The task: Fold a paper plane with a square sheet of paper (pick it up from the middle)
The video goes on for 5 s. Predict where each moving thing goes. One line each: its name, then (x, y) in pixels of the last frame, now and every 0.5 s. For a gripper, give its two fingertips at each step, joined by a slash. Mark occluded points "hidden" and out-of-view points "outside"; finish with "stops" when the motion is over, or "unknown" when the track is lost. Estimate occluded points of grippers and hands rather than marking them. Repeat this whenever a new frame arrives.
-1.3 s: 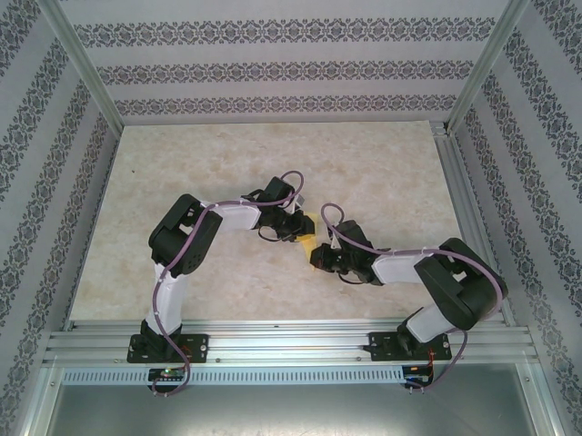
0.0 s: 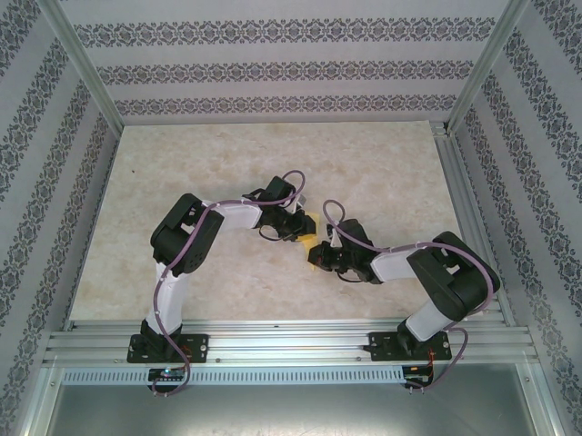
robot's left gripper: (311, 237)/(316, 235) (311, 238)/(316, 235) (311, 238)/(316, 235) (311, 237)/(318, 234) (308, 220)/(315, 216) (306, 228)/(312, 224) (306, 231)/(312, 228) (306, 222)/(312, 218) (305, 208)/(311, 204) (288, 197)/(295, 192) (282, 226)/(291, 221)
robot's right gripper: (307, 259)/(307, 259) (309, 271)/(309, 271) (310, 250)/(310, 250) (308, 255)/(308, 255) (307, 258)/(307, 258) (308, 258)/(308, 258) (308, 259)/(308, 259) (308, 260)/(308, 260) (309, 261)/(309, 261) (325, 226)/(331, 228) (318, 243)/(326, 246)

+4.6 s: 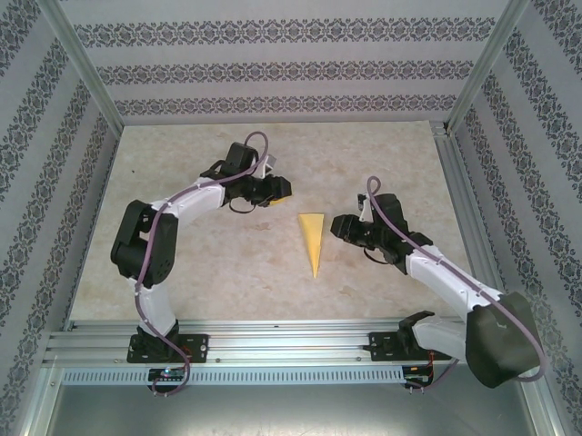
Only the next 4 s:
yellow folded paper: (313, 236) (312, 237) (305, 241) (304, 241) (308, 229) (312, 217) (316, 205) (317, 200) (317, 200)
robot's left gripper: (285, 199)/(293, 195) (282, 225)/(291, 220) (280, 223)/(289, 218) (277, 219)/(284, 215) (263, 218)/(271, 214) (247, 216)/(256, 212) (233, 211)/(244, 206) (155, 212)/(190, 202) (165, 207)/(198, 205)
robot's right gripper: (330, 226)/(337, 229) (314, 243)/(322, 246) (303, 245)/(308, 246) (299, 250)/(307, 249) (309, 231)/(309, 231) (317, 208)/(319, 208) (314, 190)/(329, 188) (395, 202)/(429, 209) (382, 197)/(413, 199)

